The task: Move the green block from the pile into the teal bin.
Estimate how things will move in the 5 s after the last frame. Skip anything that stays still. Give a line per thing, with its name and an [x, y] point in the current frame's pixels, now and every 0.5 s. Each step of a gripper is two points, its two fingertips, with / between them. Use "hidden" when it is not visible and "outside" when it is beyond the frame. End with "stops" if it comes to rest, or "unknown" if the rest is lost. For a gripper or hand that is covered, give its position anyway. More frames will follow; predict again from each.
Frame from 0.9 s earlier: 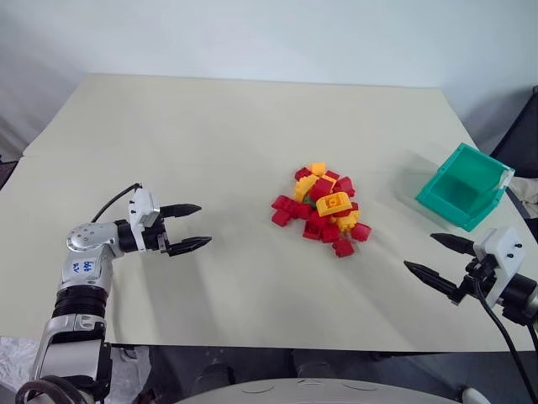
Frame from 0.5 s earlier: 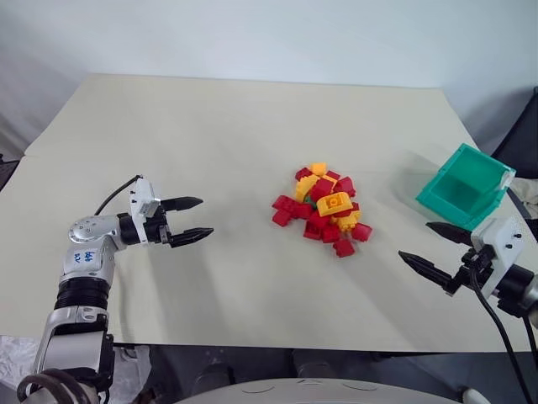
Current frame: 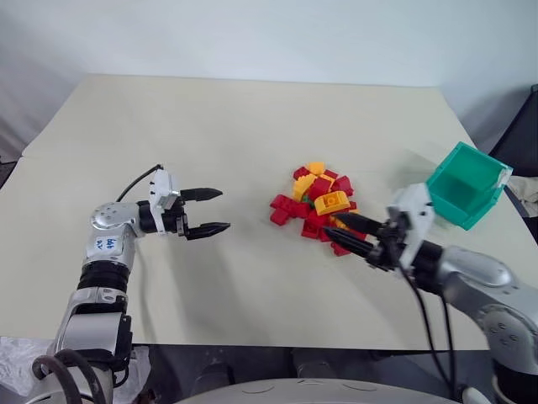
green block: [308, 199] [308, 199] [324, 186] [325, 186] [319, 185] [321, 183] [325, 185] [328, 186] [329, 185] [320, 184] [319, 181]
long yellow block: [303, 186] [302, 185] [302, 182] [299, 181] [293, 180] [290, 177] [293, 177] [295, 178] [296, 178] [288, 176] [286, 176]
small yellow block: [316, 168] [314, 167] [338, 158] [346, 153] [340, 146] [342, 145] [345, 145] [348, 146] hidden hidden hidden
left gripper: [223, 193]/[231, 224] [234, 192]/[238, 225] [232, 193]/[237, 228] [233, 194]/[238, 229] [234, 192]/[240, 227] [234, 189]/[240, 225] [235, 188]/[240, 223] [233, 188]/[239, 223] [234, 197]/[239, 234] stops
right gripper: [333, 215]/[322, 227] [286, 211]/[282, 215] [322, 192]/[317, 201] [342, 178]/[339, 183] [326, 169]/[323, 173] [340, 184]/[330, 196] [405, 192]/[382, 216] [392, 177]/[366, 207] [332, 167]/[321, 193] [316, 168]/[311, 194] [318, 168]/[313, 189]

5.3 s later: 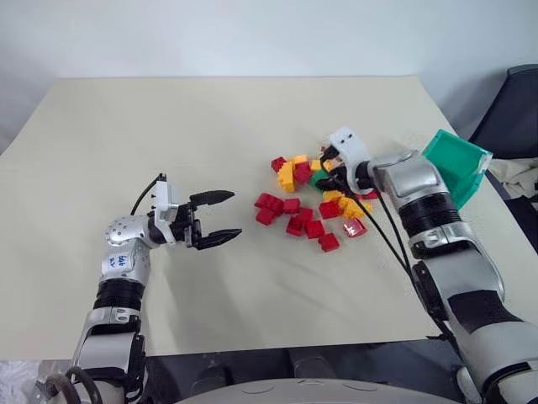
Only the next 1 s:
green block: [319, 178] [390, 181] [450, 187]
left gripper: [235, 194]/[242, 230] [263, 185]/[273, 218] [283, 175]/[298, 205]
right gripper: [320, 167]/[315, 184] [392, 169]/[385, 178] [460, 159]/[442, 171]

